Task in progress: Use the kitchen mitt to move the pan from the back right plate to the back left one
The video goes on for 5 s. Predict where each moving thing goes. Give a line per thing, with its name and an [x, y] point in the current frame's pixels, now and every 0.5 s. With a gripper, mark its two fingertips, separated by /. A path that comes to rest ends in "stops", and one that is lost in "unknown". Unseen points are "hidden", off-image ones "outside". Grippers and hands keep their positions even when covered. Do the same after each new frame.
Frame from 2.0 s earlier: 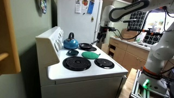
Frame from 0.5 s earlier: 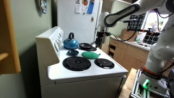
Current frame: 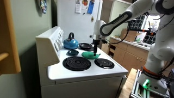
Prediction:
green kitchen mitt: [90, 55] [90, 55] [89, 55] [91, 50] [95, 42] [94, 41] [92, 42] [90, 44] [89, 45] [88, 46] [88, 47]
gripper: [94, 53]/[95, 56] [92, 55]/[93, 58] [91, 55]/[92, 56] [93, 50]/[93, 50] [96, 42]/[96, 42] [96, 40]/[96, 40] [93, 42]/[93, 43] [92, 44]/[92, 44] [91, 44]/[91, 45] [90, 44]/[92, 47] [89, 46]/[92, 49]

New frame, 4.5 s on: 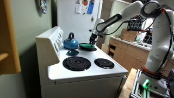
green kitchen mitt: [88, 46] [88, 47] [88, 48] [87, 48] [87, 48] [87, 48] [86, 48] [86, 48] [85, 49] stops
gripper: [90, 44]/[91, 47] [89, 46]/[92, 48] [89, 47]/[91, 49] [89, 48]/[89, 49] [88, 48]/[89, 49] [88, 49]/[89, 49] [88, 48]/[88, 49] [87, 49]/[87, 49] [87, 49]/[87, 50] [86, 50]/[87, 51] [87, 53]/[87, 53]

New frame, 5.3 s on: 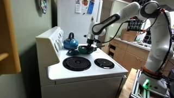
green kitchen mitt: [86, 50] [88, 52] [90, 53] [92, 54] [93, 55] [94, 57] [96, 61] [99, 63] [102, 64] [105, 64] [107, 64]
black frying pan: [87, 49] [89, 49] [89, 51] [90, 52] [90, 53] [91, 54] [91, 56] [93, 57] [95, 58] [97, 59] [98, 59]
gripper: [88, 54]/[88, 54] [91, 55]/[91, 55] [93, 57]/[93, 57] [95, 57]/[95, 57] [98, 58]/[98, 58] [98, 59]/[98, 59] [101, 63]/[101, 63] [105, 64]/[105, 64] [108, 64]/[108, 64] [110, 64]/[110, 64] [113, 64]/[113, 64]

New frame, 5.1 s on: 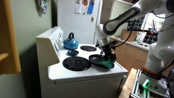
green kitchen mitt: [107, 64] [107, 63] [108, 63] [109, 62] [107, 57] [104, 49] [103, 45] [99, 44] [95, 47] [91, 52] [91, 54]
gripper: [113, 64]/[113, 64] [112, 63]/[112, 63] [114, 64]/[114, 64] [114, 63]/[114, 63] [112, 58]/[112, 58] [108, 48]/[108, 48] [107, 47]/[107, 47] [102, 45]/[102, 45] [96, 48]/[96, 48] [93, 49]/[94, 50] [92, 45]/[94, 47]

